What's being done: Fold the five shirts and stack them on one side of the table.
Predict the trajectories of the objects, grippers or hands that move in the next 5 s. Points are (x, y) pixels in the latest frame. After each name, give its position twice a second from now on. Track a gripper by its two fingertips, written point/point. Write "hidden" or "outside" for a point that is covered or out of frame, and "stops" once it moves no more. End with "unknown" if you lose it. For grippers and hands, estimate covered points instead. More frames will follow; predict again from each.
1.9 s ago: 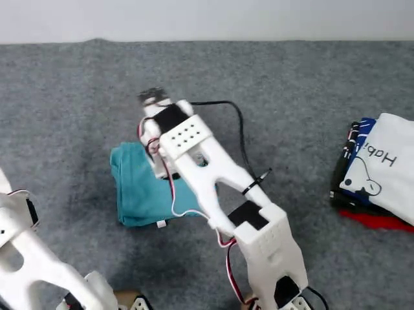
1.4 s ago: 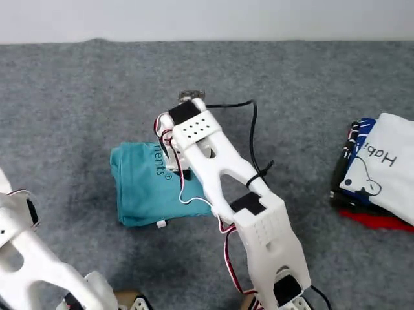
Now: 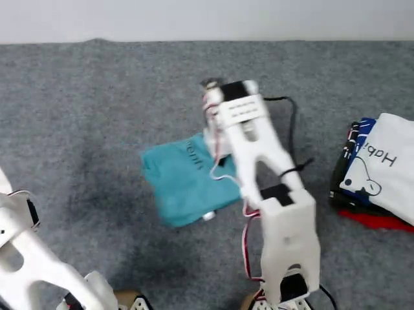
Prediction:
teal folded shirt: (195, 175) (208, 167) (221, 158) (232, 152) (232, 152) (232, 152) (234, 153) (252, 153) (309, 145) (367, 137) (394, 145)
left gripper: (25, 221)/(32, 218) (30, 219)/(36, 216) (34, 217)/(40, 215) (38, 215)/(44, 213) (38, 215)/(44, 213) (38, 215)/(44, 213) (38, 215)/(44, 213) (38, 216)/(44, 214) (39, 217)/(45, 215) stops
right gripper: (222, 164)/(237, 157) (237, 150)/(252, 142) (252, 135)/(267, 128) (260, 126)/(277, 120) (241, 140)/(269, 140) (230, 152)/(259, 157) (233, 154)/(257, 158) (256, 153)/(271, 154) (313, 147)/(325, 149) (370, 141)/(380, 144) (401, 148)/(407, 154)

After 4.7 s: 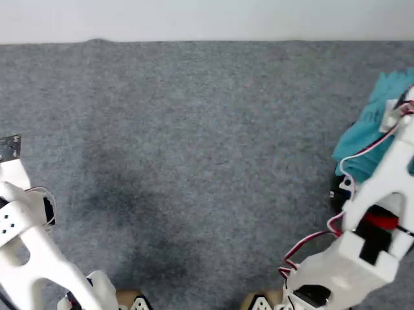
teal folded shirt: (390, 134) (396, 153) (400, 163) (400, 163) (400, 163) (400, 163) (400, 163) (400, 164) (398, 165) (398, 165) (395, 166)
right gripper: (393, 138)/(402, 142) (407, 155)/(410, 161) (409, 154)/(413, 162) (369, 161)/(391, 169) (369, 160)/(390, 168) (394, 181)/(403, 193) (413, 197)/(413, 211) (413, 177)/(413, 186) (411, 171)/(413, 177) (408, 162)/(413, 168) (392, 163)/(399, 167)

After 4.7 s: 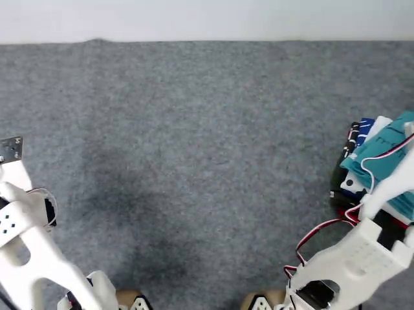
left gripper: (42, 220)/(49, 218) (42, 220)/(49, 218) (42, 220)/(49, 218) (42, 220)/(49, 218) (47, 218)/(53, 216) (70, 208)/(76, 208) (100, 207)/(107, 207) (115, 207)/(121, 207) (115, 202)/(122, 202) (112, 195)/(119, 193) (109, 198)/(115, 196)
right gripper: (406, 159)/(413, 164) (383, 166)/(390, 169) (407, 149)/(413, 152) (401, 147)/(408, 149) (395, 147)/(402, 149) (344, 173)/(352, 176) (312, 199)/(320, 201) (285, 214)/(292, 216) (276, 201)/(283, 200) (276, 216)/(283, 215) (276, 225)/(283, 225)

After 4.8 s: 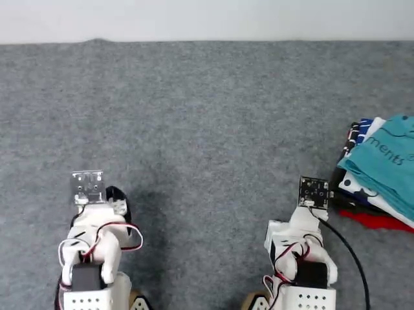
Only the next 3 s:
left gripper: (108, 190)/(114, 188) (110, 211)/(116, 209) (95, 216)/(102, 215) stops

